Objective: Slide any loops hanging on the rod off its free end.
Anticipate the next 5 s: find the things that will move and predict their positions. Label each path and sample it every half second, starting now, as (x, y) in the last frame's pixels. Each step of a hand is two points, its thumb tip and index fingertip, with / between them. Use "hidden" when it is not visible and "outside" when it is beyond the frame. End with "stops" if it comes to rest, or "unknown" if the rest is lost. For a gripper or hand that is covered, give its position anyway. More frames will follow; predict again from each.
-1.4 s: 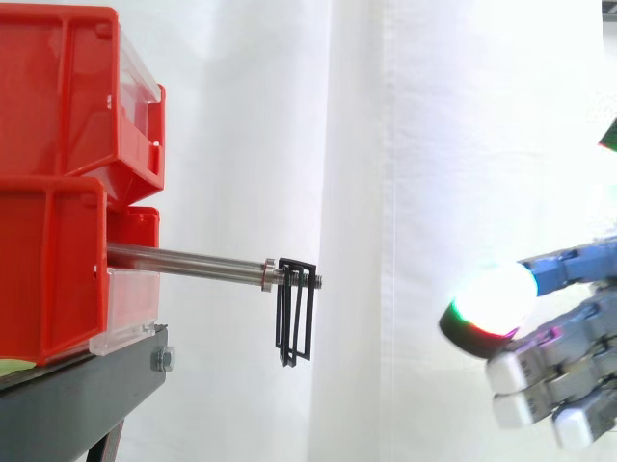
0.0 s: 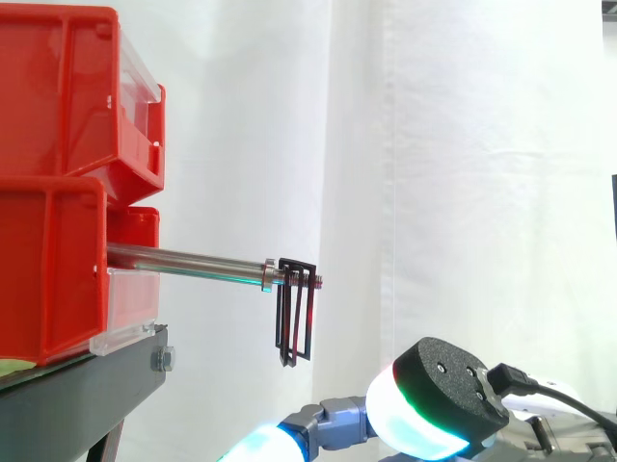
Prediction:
black rectangular rubber loop: (286, 310) (286, 310) (286, 310) (286, 310) (286, 310) (286, 310) (288, 303) (291, 307) (294, 310) (300, 311) (304, 309)
black rectangular rubber loop: (292, 315) (292, 315) (292, 315) (292, 315) (292, 315) (292, 315) (296, 312) (299, 314) (301, 315) (305, 314) (309, 309)
black rectangular rubber loop: (300, 310) (300, 310) (300, 310) (300, 310) (300, 310) (300, 310) (305, 308) (311, 314) (312, 308) stops
robot hand with glowing fingertips: (397, 429)/(251, 460) (363, 419)/(227, 460) (330, 408)/(202, 460) (326, 390)/(209, 449) (341, 367)/(235, 429) (355, 350)/(264, 409) (350, 331)/(255, 375) (345, 353)/(253, 386) (341, 337)/(261, 367) (337, 336)/(286, 362) (340, 332)/(303, 357)

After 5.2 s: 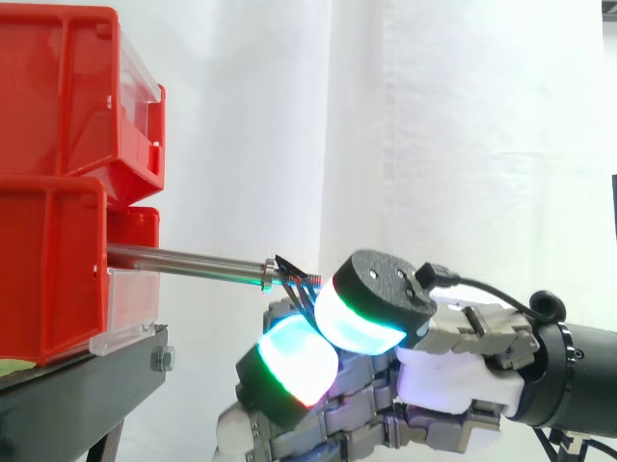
black rectangular rubber loop: (306, 307) (336, 303) (366, 298) (395, 293) (419, 283) (443, 273) (457, 265) (454, 262) (448, 260) (443, 261) (441, 274)
black rectangular rubber loop: (311, 307) (342, 301) (372, 295) (401, 288) (425, 277) (449, 266) (463, 257) (460, 251) (454, 246) (450, 246) (451, 255)
black rectangular rubber loop: (317, 305) (347, 299) (377, 292) (406, 285) (429, 273) (453, 262) (466, 253) (465, 247) (456, 241) (452, 239) (453, 245)
robot hand with glowing fingertips: (343, 327)/(307, 354) (383, 312)/(346, 342) (423, 298)/(385, 329) (459, 283)/(419, 317) (477, 270)/(432, 301) (495, 256)/(445, 286) (507, 246)/(454, 276) (510, 241)/(455, 272) (498, 229)/(456, 266) (490, 219)/(454, 262) (482, 205)/(454, 261)

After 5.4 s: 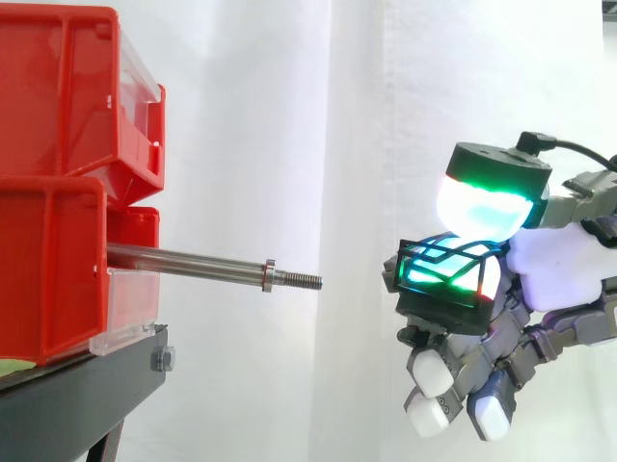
black rectangular rubber loop: (440, 272) (433, 267) (418, 257) (431, 253) (433, 252) (431, 249) hidden hidden hidden hidden hidden
black rectangular rubber loop: (450, 259) (446, 253) (440, 244) (442, 237) (448, 232) (454, 223) (457, 229) (455, 227) (453, 226) (443, 224) (439, 228)
black rectangular rubber loop: (453, 247) (450, 242) (444, 231) (443, 225) (439, 222) (438, 217) (444, 218) (442, 219) (441, 219) (440, 215) (438, 213)
robot hand with glowing fingertips: (480, 218)/(453, 262) (478, 209)/(450, 251) (485, 208)/(441, 242) (470, 198)/(440, 238) (463, 197)/(436, 239) (459, 189)/(439, 232) (450, 190)/(441, 234) (452, 187)/(439, 232) (453, 185)/(438, 231) (484, 200)/(437, 231) (478, 192)/(436, 229)

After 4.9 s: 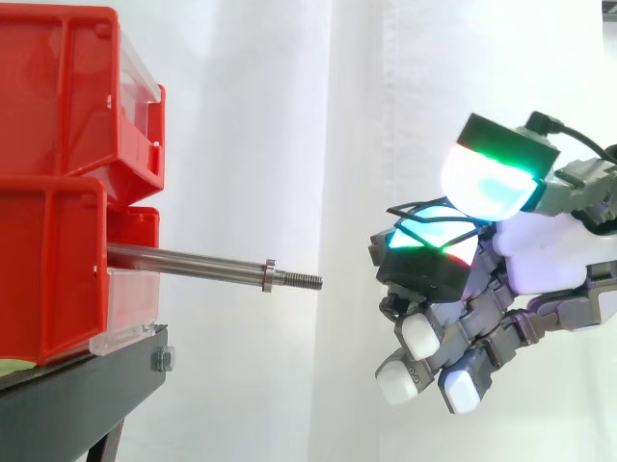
black rectangular rubber loop: (439, 228) (440, 229) (435, 226) (432, 226) (435, 224) (434, 224) (426, 227) (428, 222) (429, 234) (445, 214) (453, 257)
black rectangular rubber loop: (438, 213) (437, 213) (433, 209) (437, 206) (436, 205) (434, 205) (430, 207) (428, 208) (430, 210) (440, 198) (439, 215)
robot hand with glowing fingertips: (483, 196)/(436, 230) (456, 175)/(435, 225) (461, 181)/(434, 222) (475, 186)/(434, 222) (466, 182)/(434, 219) (464, 180)/(431, 218) (472, 184)/(425, 219) (463, 187)/(422, 222) (479, 197)/(424, 222) (463, 185)/(423, 222) (462, 185)/(424, 221)

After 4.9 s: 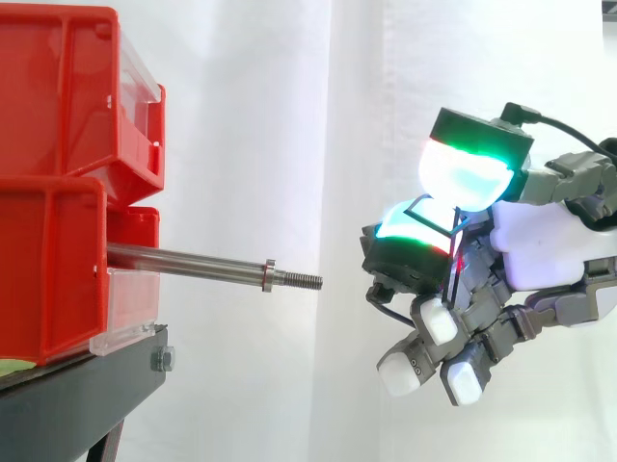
black rectangular rubber loop: (453, 257) (454, 256) (459, 257) (468, 259) (478, 306) (514, 373) hidden hidden hidden hidden hidden
black rectangular rubber loop: (440, 216) (438, 215) (441, 212) (447, 210) (458, 258) (476, 344) (471, 386) (470, 393) (524, 447) (520, 423) (502, 387)
robot hand with glowing fingertips: (463, 188)/(424, 221) (459, 176)/(424, 220) (454, 173)/(425, 219) (454, 181)/(427, 220) (466, 225)/(435, 261) (475, 301)/(443, 330) (472, 340)/(442, 360) (471, 344)/(443, 364) (522, 400)/(484, 424) (524, 375)/(484, 407) (513, 337)/(474, 374)

